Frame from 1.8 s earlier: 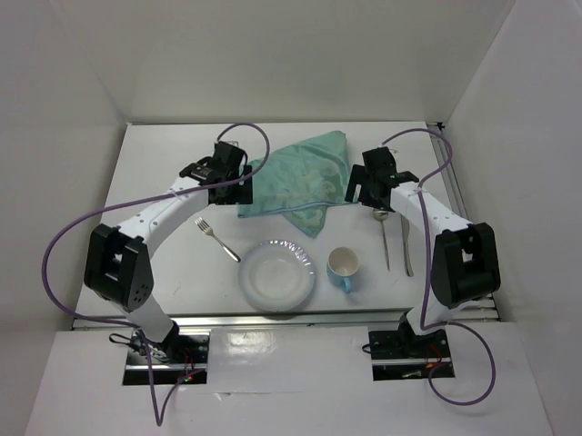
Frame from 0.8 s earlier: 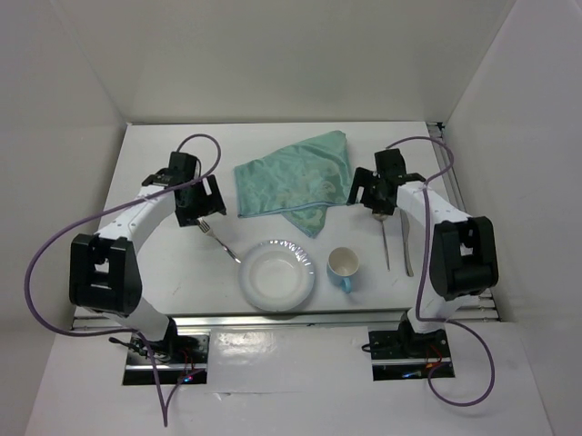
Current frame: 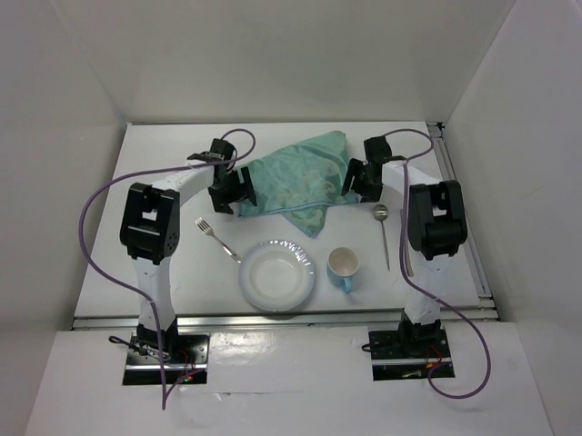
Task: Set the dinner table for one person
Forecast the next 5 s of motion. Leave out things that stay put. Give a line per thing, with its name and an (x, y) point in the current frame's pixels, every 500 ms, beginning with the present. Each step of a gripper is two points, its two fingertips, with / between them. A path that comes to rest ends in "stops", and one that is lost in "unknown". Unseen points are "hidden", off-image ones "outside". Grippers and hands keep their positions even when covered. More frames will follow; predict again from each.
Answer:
green cloth placemat: (300, 181) (302, 179) (293, 174) (262, 157) (242, 140) (270, 168) (296, 191) (301, 194) (300, 194) (295, 190) (272, 162)
metal fork: (217, 239) (217, 239) (217, 239) (217, 239) (206, 242) stops
robot's left gripper: (233, 213)/(255, 204) (247, 207)/(247, 207) (228, 158)/(228, 158) (186, 105)/(186, 105) (165, 69)/(165, 69) (284, 133)/(289, 131) (226, 146)/(242, 140) (187, 214)/(210, 202) (195, 218)/(214, 208) (206, 207)/(206, 207) (182, 150)/(182, 150)
robot's right gripper: (344, 194)/(362, 200) (351, 194)/(351, 194) (349, 143)/(349, 143) (331, 103)/(331, 103) (322, 82)/(322, 82) (373, 119)/(385, 126) (371, 135)/(385, 144) (336, 204)/(357, 210) (338, 223)/(361, 229) (341, 226)/(341, 226) (334, 156)/(334, 156)

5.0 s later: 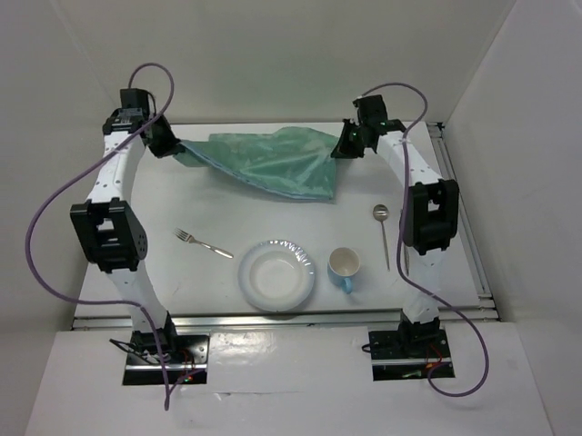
green cloth placemat: (272, 161) (270, 182) (270, 189) (271, 191) (280, 191) (286, 193) (287, 196) stops
blue mug: (343, 268) (343, 268) (343, 268) (343, 268) (343, 268) (343, 268) (343, 268) (343, 268) (343, 268) (343, 264) (344, 233)
robot's left gripper: (182, 150)/(182, 150) (169, 202)/(191, 189) (185, 176)/(185, 176) (210, 193)/(210, 193) (222, 188)/(222, 188) (223, 194)/(223, 194) (222, 195)/(224, 195) (215, 199)/(224, 196) (204, 176)/(220, 171) (205, 179)/(222, 174) (206, 180)/(223, 175)
robot's right gripper: (334, 156)/(334, 156) (345, 182)/(354, 185) (340, 174)/(342, 175) (330, 195)/(330, 195) (344, 205)/(344, 205) (349, 202)/(349, 202) (351, 208)/(351, 208) (353, 196)/(366, 201) (357, 223)/(379, 233) (340, 261)/(361, 269) (356, 256)/(358, 256)

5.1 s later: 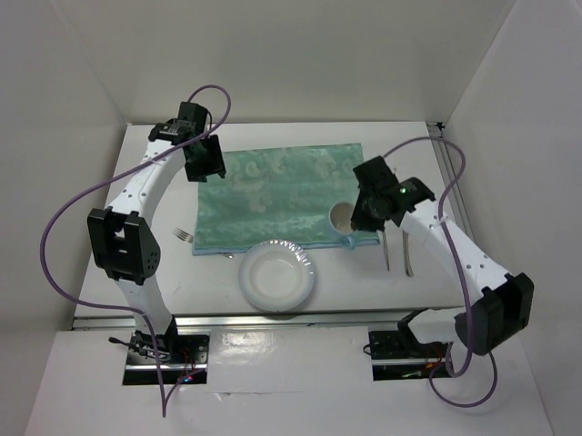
white plate: (276, 275) (276, 275) (276, 275) (276, 275) (276, 275) (279, 274) (288, 271) (290, 268) (291, 221) (286, 175) (289, 182)
blue mug: (345, 223) (355, 159) (349, 157) stops
robot's left gripper: (205, 180)/(223, 175) (212, 203)/(233, 198) (226, 235)/(249, 231) (223, 260)/(251, 255) (232, 271)/(258, 265) (244, 275)/(262, 272) (255, 270)/(264, 269) (266, 253)/(270, 253) (273, 222)/(276, 221) (262, 171)/(264, 169) (265, 174)/(267, 172)
robot's right gripper: (355, 226)/(358, 226) (364, 159)/(366, 160) (359, 160)/(361, 161) (351, 157)/(361, 161) (344, 142)/(368, 153) (363, 116)/(389, 127) (387, 147)/(408, 155) (393, 157)/(409, 162) (401, 154)/(416, 160) (392, 173)/(407, 178) (382, 204)/(398, 210)

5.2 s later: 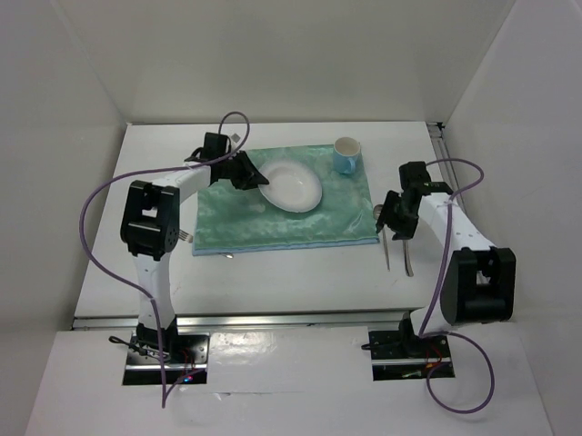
metal fork: (202, 243) (202, 243) (202, 243) (202, 243) (202, 243) (202, 243) (191, 236) (176, 227) (176, 227) (173, 228) (197, 203)
metal spoon: (384, 233) (385, 233) (386, 233) (370, 209) (346, 198) (334, 199) stops
robot's left gripper: (266, 184)/(268, 182) (255, 202)/(274, 189) (224, 166)/(247, 152) (204, 201)/(227, 189) (183, 227)/(202, 214) (177, 247)/(194, 233) (178, 242)/(182, 238) (157, 210)/(163, 204) (161, 237)/(180, 222) (173, 234)/(178, 229) (183, 196)/(183, 196)
robot's right gripper: (379, 231)/(394, 237) (380, 237)/(393, 242) (387, 235)/(387, 235) (383, 209)/(383, 209) (343, 205)/(343, 205) (333, 198)/(341, 199) (326, 197)/(342, 198) (331, 191)/(346, 191) (331, 190)/(347, 191) (332, 194)/(348, 194) (337, 197)/(353, 197)

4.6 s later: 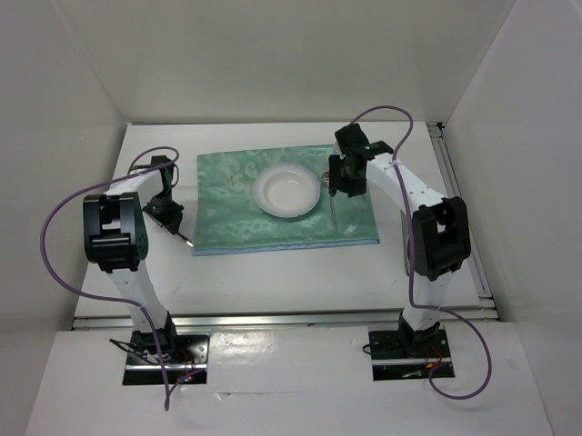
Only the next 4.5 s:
metal fork: (172, 228) (204, 197) (223, 201) (228, 203) stops
metal table knife: (406, 242) (406, 242) (406, 242) (406, 242) (405, 241) (397, 219) (372, 204) (351, 202) stops
robot's left gripper: (173, 232)/(174, 231) (196, 191)/(196, 191) (228, 197)/(228, 197) (215, 203)/(235, 202) (203, 176)/(225, 172) (203, 177)/(224, 172) (201, 178)/(223, 173) (199, 179)/(221, 174) (198, 178)/(220, 174) (195, 166)/(221, 158)
robot's right gripper: (333, 194)/(348, 195) (339, 198)/(356, 199) (391, 218)/(413, 228) (400, 234)/(420, 244) (403, 244)/(409, 248) (407, 232)/(407, 232) (357, 197)/(358, 197) (350, 204)/(351, 204) (338, 198)/(362, 200) (387, 175)/(416, 188)

